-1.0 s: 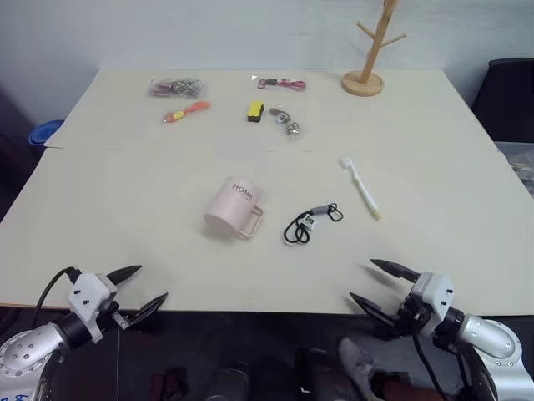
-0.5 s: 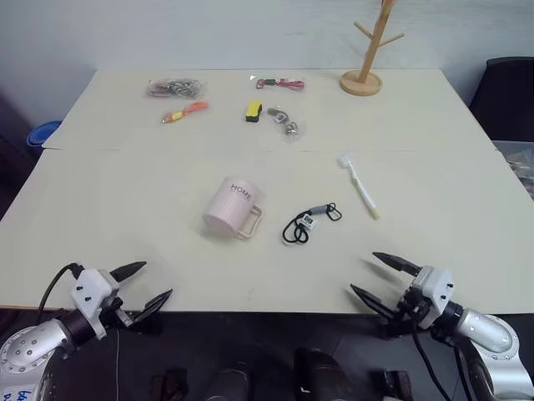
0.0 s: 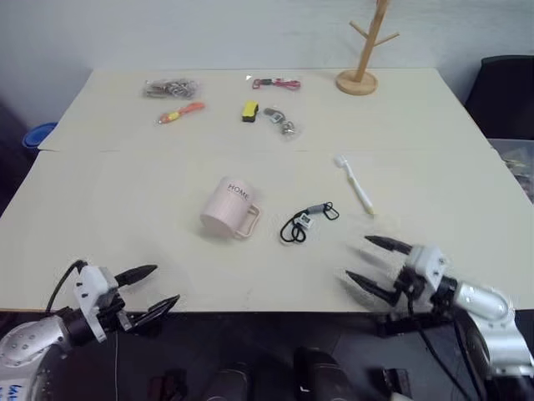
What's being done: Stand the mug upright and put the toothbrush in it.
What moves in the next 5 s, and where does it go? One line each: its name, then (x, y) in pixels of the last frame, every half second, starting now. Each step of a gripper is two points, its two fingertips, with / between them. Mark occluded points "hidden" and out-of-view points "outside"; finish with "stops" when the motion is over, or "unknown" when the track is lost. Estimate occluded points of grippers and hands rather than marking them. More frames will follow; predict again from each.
black cord lanyard with tag: (310, 222) (306, 216) (325, 222) (427, 202) (455, 220) (466, 226) stops
pink HOME mug: (232, 207) (232, 207) (232, 207) (232, 207) (232, 207) (232, 207) (238, 203) (252, 194) (266, 185) (300, 214) (281, 210)
left gripper: (158, 267)/(180, 295) (201, 246)/(218, 284) (216, 242)/(232, 281) (213, 232)/(230, 269) (153, 238)/(179, 265) (171, 229)/(201, 254) (255, 205)/(279, 232) (269, 205)/(285, 220) (284, 205)/(292, 208) (320, 236)/(323, 244) (269, 230)/(277, 265)
right gripper: (364, 236)/(345, 271) (319, 195)/(311, 225) (348, 215)/(344, 223) (454, 211)/(445, 219) (456, 217)/(432, 243) (419, 244)/(395, 278) (405, 253)/(383, 287) (402, 249)/(378, 282) (400, 245)/(373, 277) (413, 241)/(382, 272) (418, 243)/(385, 271)

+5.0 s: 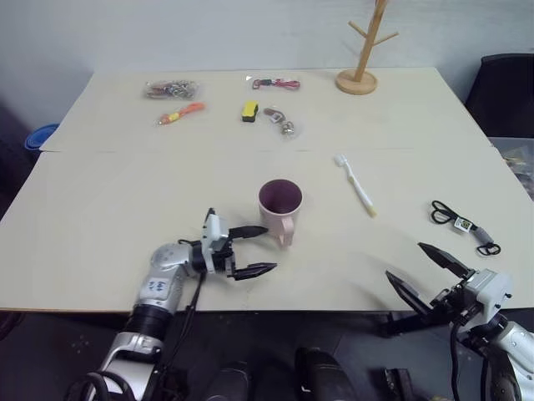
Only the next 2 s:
black cord lanyard with tag: (466, 226) hidden hidden (452, 220) (452, 220)
white toothbrush: (358, 185) (357, 184) (356, 182) (338, 136) (332, 95)
left gripper: (269, 230)/(277, 265) (223, 222)/(236, 256) (190, 217)/(207, 251) (197, 212)/(214, 246) (200, 211)/(217, 245)
right gripper: (418, 243)/(385, 271) (394, 225)/(370, 244) (355, 189)/(342, 199) (342, 152)/(331, 159) (336, 122)/(325, 129)

